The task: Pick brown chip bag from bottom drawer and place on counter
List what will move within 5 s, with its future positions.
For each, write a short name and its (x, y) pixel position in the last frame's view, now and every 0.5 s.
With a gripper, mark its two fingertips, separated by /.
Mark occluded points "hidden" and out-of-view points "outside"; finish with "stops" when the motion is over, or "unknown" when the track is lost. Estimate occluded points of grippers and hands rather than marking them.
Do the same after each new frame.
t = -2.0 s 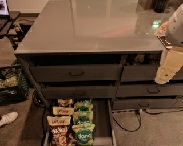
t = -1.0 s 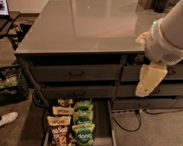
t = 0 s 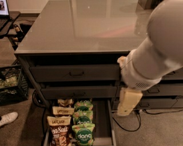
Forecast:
robot gripper: (121, 114)/(119, 61) (105, 123)/(106, 78) (99, 127)/(101, 85) (93, 129)/(95, 90) (83, 131)/(86, 98) (83, 131)/(86, 98) (80, 133)/(84, 102) (77, 136)/(81, 107) (75, 140)/(80, 112) (73, 143)/(78, 116) (71, 145)/(76, 121)

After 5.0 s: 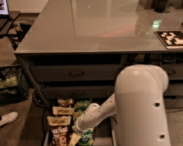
robot gripper: (71, 145)/(76, 121) (71, 145)/(76, 121) (68, 145)/(74, 120) (65, 140)/(70, 116) (67, 137)/(71, 114) (65, 138)/(70, 116) (63, 140)/(69, 117) (61, 137)/(66, 117) (60, 134)/(65, 118) (60, 131)/(64, 119) (59, 129)/(63, 119)

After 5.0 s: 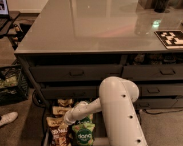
brown Sea Salt chip bag: (59, 133) (59, 133) (59, 133) (59, 133) (57, 131) (56, 129) (56, 127) (51, 126) (44, 125) (43, 124) (39, 120)
robot gripper: (59, 129)/(63, 119) (61, 125)/(62, 121) (61, 124)/(62, 121) (60, 124)/(61, 122) (58, 125)/(59, 122) (56, 125)/(58, 121) (56, 124)/(57, 120) (51, 122)/(53, 118) (45, 121)/(46, 116) (43, 119)/(45, 115) (39, 115)/(40, 110)

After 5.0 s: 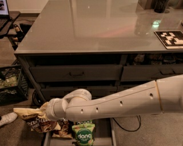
brown Sea Salt chip bag: (39, 120) (34, 115) (32, 113) (31, 103) (33, 86) (36, 80) (40, 75) (51, 62) (58, 50) (59, 46) (63, 37)
robot gripper: (39, 115)/(40, 110) (34, 110)/(35, 105) (30, 107)/(31, 102) (30, 96)/(31, 91) (31, 78)/(32, 73) (34, 69)/(35, 64) (38, 65)/(39, 60) (49, 52)/(50, 46) (56, 38)/(57, 32) (58, 32)/(59, 26) (62, 21)/(63, 16)

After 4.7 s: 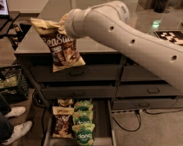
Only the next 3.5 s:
brown Sea Salt chip bag: (59, 44) (65, 33) (71, 22) (73, 20) (74, 18) (74, 16) (74, 16) (76, 18)
robot gripper: (59, 30)/(60, 24) (64, 16)/(65, 12) (69, 2)/(70, 0) (71, 1)/(72, 0) (73, 1)/(74, 0) (74, 0)/(75, 0) (72, 1)/(75, 0) (72, 8)/(77, 0)

